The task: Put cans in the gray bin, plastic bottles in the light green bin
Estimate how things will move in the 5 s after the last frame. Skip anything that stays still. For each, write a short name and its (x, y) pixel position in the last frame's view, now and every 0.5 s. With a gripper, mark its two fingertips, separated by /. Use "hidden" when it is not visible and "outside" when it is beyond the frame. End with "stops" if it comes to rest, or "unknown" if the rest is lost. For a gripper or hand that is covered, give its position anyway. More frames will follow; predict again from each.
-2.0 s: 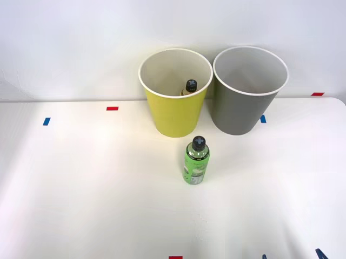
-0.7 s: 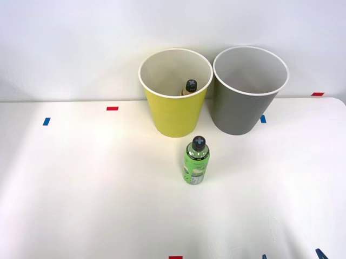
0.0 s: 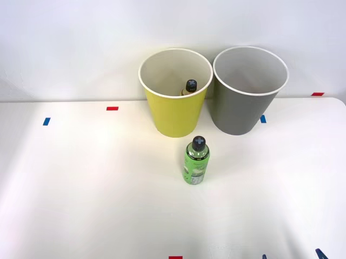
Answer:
robot's right gripper: (267, 258)/(316, 253) (267, 258)/(316, 253) (267, 258)/(316, 253) (255, 256)/(301, 246) (243, 243)/(287, 227) (222, 215)/(263, 200) (208, 195)/(244, 180) (208, 193)/(243, 177) (199, 181)/(234, 167) (188, 169)/(222, 156) (182, 159)/(216, 146)

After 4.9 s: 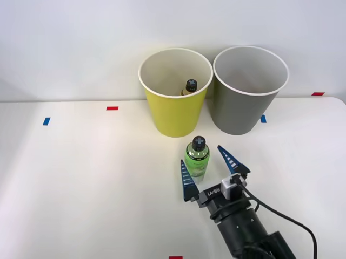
green plastic bottle with black cap: (196, 162) (196, 162) (199, 162) (203, 163) (208, 154) (215, 130) (223, 106) (230, 73) (215, 41) (183, 33) (168, 29)
robot's right gripper: (183, 161)/(217, 148) (180, 154)/(214, 143) (187, 152)/(207, 145) (196, 150)/(201, 148) (199, 144)/(205, 142) (209, 125)/(214, 123) (215, 103)/(222, 99) (220, 53)/(227, 49) (203, 15)/(210, 12) (174, 16)/(180, 14) (160, 12)/(166, 10)

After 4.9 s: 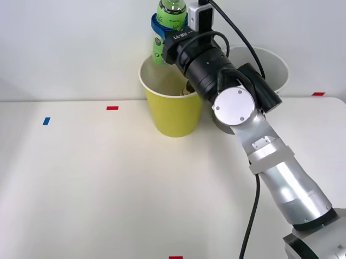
green plastic bottle with black cap: (168, 28) (167, 37) (173, 74) (175, 90) stops
robot's right gripper: (160, 12)/(167, 10) (149, 17)/(173, 10) (143, 20)/(181, 9) (174, 33)/(216, 24) (233, 72)/(281, 64) (283, 115)/(336, 115) (308, 139)/outside (314, 159)/outside (315, 161)/outside (304, 166)/outside (291, 177)/(340, 180)

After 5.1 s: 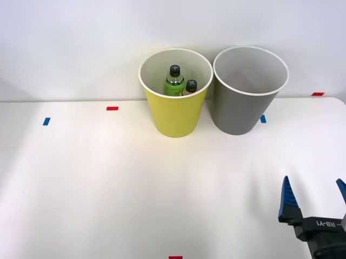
robot's right gripper: (288, 180)/(337, 183) (273, 198)/(319, 196) (272, 224)/(324, 223) (262, 235)/(314, 233) (258, 242)/(310, 237) stops

